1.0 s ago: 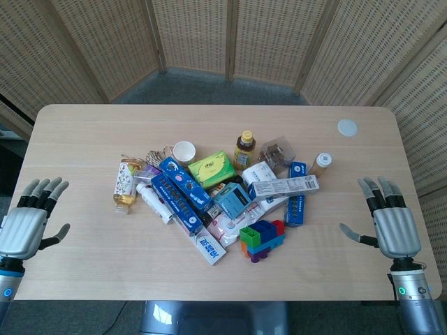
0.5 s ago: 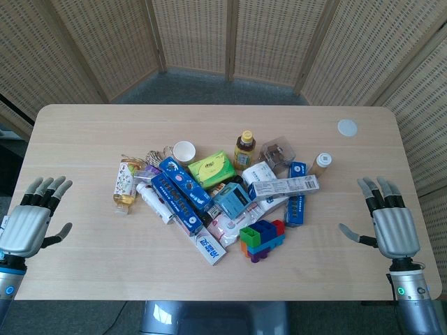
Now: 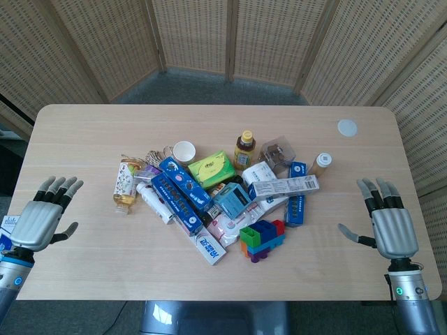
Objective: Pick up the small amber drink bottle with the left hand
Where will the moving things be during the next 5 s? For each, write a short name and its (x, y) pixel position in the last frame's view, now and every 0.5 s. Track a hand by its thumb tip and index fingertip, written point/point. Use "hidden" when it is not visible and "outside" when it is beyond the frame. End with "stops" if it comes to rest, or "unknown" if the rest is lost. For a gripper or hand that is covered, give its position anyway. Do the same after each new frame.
small amber drink bottle: (126, 184) (126, 184) (126, 184) (126, 185) (126, 184) (125, 186) (125, 186) (125, 186) (123, 188) (122, 197) (123, 197)
left robot hand: (77, 223)/(82, 181) (91, 215)/(101, 178) (107, 209)/(119, 176) (113, 208)/(128, 177) (130, 208)/(145, 179) (129, 210)/(142, 178) (113, 211)/(127, 178) (121, 208)/(134, 176) (125, 209)/(133, 182) (125, 219)/(132, 193) (127, 218)/(139, 187)
right robot hand: (339, 224)/(358, 180) (342, 226)/(362, 182) (354, 230)/(378, 186) (366, 234)/(391, 191) (369, 236)/(396, 194) (366, 236)/(391, 193) (360, 234)/(384, 192) (362, 235)/(388, 192) (364, 236)/(390, 193) stops

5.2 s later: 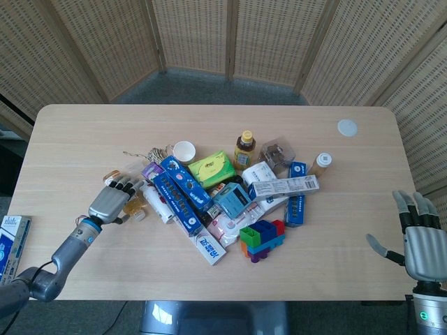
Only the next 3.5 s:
small amber drink bottle: (124, 195) (124, 195) (123, 195) (121, 202) (119, 208) (119, 209) (117, 195) (106, 163)
left robot hand: (129, 216)/(143, 182) (123, 216)/(136, 184) (125, 216)/(140, 185) (119, 228)/(135, 195) (118, 227)/(131, 195) (125, 222)/(132, 199) (125, 207)/(129, 182) (115, 177)/(119, 147)
right robot hand: (367, 234)/(393, 191) (367, 234)/(394, 191) (366, 235)/(393, 191) (367, 236)/(394, 191) (365, 236)/(393, 191) (368, 237)/(396, 192) (368, 236)/(395, 193) (357, 236)/(381, 193)

